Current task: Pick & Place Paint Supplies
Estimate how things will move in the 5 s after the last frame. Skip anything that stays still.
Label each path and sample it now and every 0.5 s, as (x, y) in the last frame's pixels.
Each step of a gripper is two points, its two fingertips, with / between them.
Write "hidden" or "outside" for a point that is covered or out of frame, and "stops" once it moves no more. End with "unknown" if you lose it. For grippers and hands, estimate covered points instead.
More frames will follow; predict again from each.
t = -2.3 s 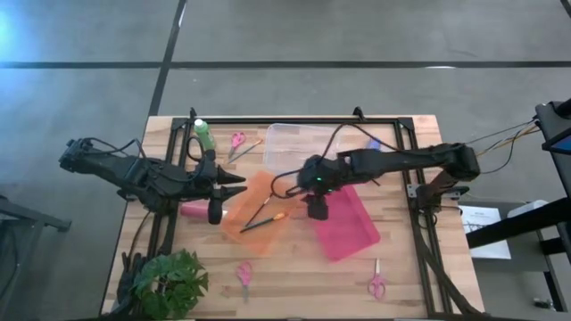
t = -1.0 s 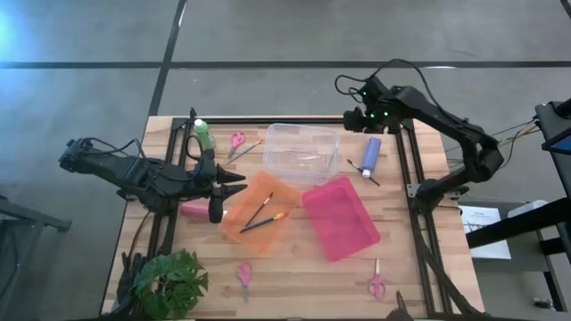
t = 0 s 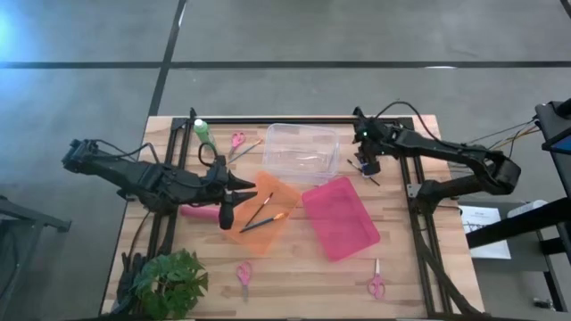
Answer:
black paintbrush: (363, 172) (363, 172) (363, 172) (363, 172) (363, 173) (363, 173) (363, 170) (363, 168) (362, 165) (354, 167) (346, 169)
blue paint bottle: (371, 157) (371, 157) (371, 157) (373, 156) (375, 154) (377, 152) (377, 149) (378, 147) stops
robot's right gripper: (353, 144)/(354, 153) (351, 151)/(353, 160) (350, 159)/(352, 168) (349, 161)/(352, 169) (350, 159)/(352, 167) (353, 163)/(354, 168) (354, 163)/(354, 163) (352, 164)/(352, 164) (349, 161)/(349, 161) (346, 155)/(346, 155) (351, 154)/(351, 154)

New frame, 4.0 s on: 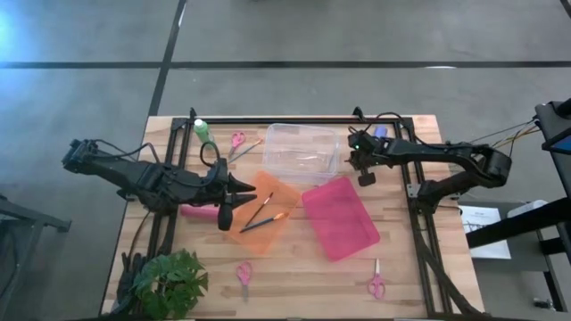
black paintbrush: (362, 165) (354, 167) (346, 169) (339, 171) stops
robot's right gripper: (349, 161)/(349, 161) (346, 155)/(346, 155) (351, 154)/(351, 154) (353, 160)/(353, 160) (348, 158)/(348, 158) (357, 135)/(357, 135) (376, 150)/(376, 149) (377, 153)/(373, 141) (359, 158)/(355, 148) (357, 166)/(354, 156) (350, 162)/(347, 153)

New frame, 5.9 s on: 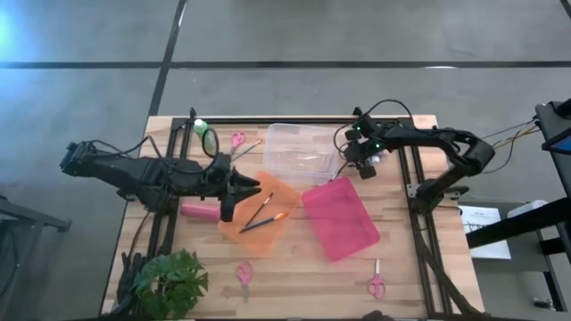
black paintbrush: (339, 171) (339, 171) (340, 171) (343, 173) (344, 174) (345, 175) (348, 176) (356, 174) (361, 171) (356, 161) (343, 157)
robot's left gripper: (260, 184)/(261, 191) (258, 188)/(259, 195) (258, 187)/(259, 194) (258, 187)/(259, 194) (258, 189)/(258, 196) (257, 191)/(258, 198) (257, 192)/(258, 198) (257, 191)/(258, 198) (257, 187)/(258, 194) (257, 179)/(259, 186) (256, 174)/(258, 181)
robot's right gripper: (347, 167)/(343, 158) (347, 168)/(345, 159) (350, 169)/(348, 160) (355, 174)/(354, 165) (360, 178)/(359, 170) (362, 177)/(361, 175) (368, 177)/(368, 177) (378, 177)/(378, 177) (386, 176)/(386, 176) (383, 157)/(383, 157) (360, 166)/(360, 166)

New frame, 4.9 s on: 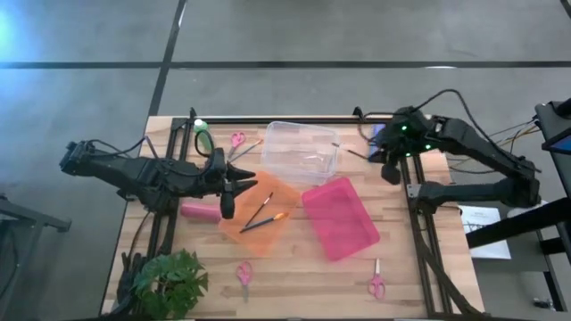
black paintbrush: (352, 152) (326, 173) (308, 196) (291, 212) (277, 222) (272, 211) (271, 205) (267, 211) (261, 220) (254, 225) (244, 221)
robot's right gripper: (368, 161)/(368, 161) (341, 190)/(341, 190) (319, 215)/(319, 215) (293, 234)/(293, 234) (281, 236)/(281, 236) (274, 225)/(274, 225) (270, 217)/(270, 217) (271, 217)/(271, 217) (271, 219)/(274, 222) (269, 223)/(274, 225) (291, 192)/(294, 188)

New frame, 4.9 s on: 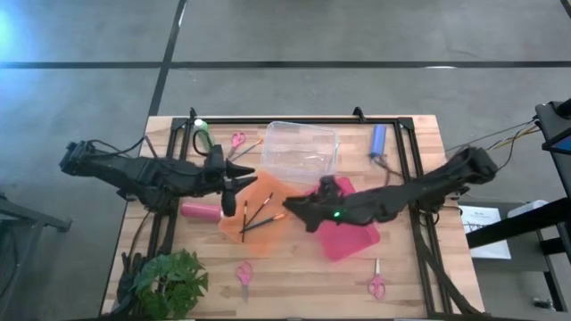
robot's left gripper: (255, 170)/(258, 178) (254, 134)/(258, 137) (256, 87)/(259, 85) (265, 86)/(269, 82) (256, 113)/(261, 109) (250, 118)/(255, 116) (248, 129)/(254, 129) (250, 139)/(255, 141) stops
robot's right gripper: (284, 203)/(287, 199) (314, 161)/(318, 157) (323, 153)/(327, 149) (335, 145)/(339, 141) (343, 140)/(347, 137) (346, 137)/(350, 135) stops

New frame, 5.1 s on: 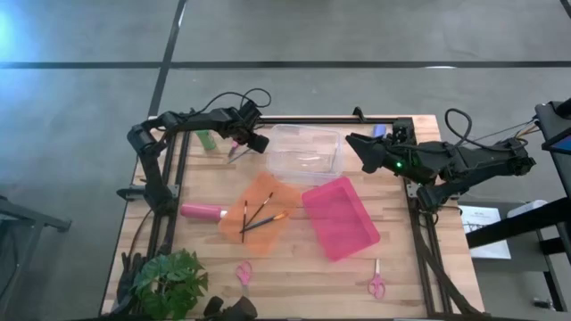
light blue paintbrush: (244, 152) (244, 152) (245, 152) (246, 152) (246, 152) (247, 167) (248, 182) (251, 197) (252, 200) (254, 203) (254, 204)
robot's left gripper: (250, 142)/(255, 144) (248, 150)/(253, 153) (248, 151)/(249, 151) (248, 148)/(248, 148) (250, 147)/(250, 147) (242, 164)/(242, 164) (254, 198)/(254, 198) (255, 199)/(256, 199) (263, 192)/(268, 194) (265, 177)/(269, 181) (248, 174)/(253, 175)
robot's right gripper: (347, 136)/(351, 134) (347, 136)/(351, 134) (347, 136)/(351, 134) (347, 136)/(352, 134) (347, 137)/(351, 134) (347, 137)/(351, 134) (353, 134)/(357, 131) (359, 133)/(363, 130) (360, 135)/(365, 131) (359, 140)/(365, 138) (359, 127)/(367, 125)

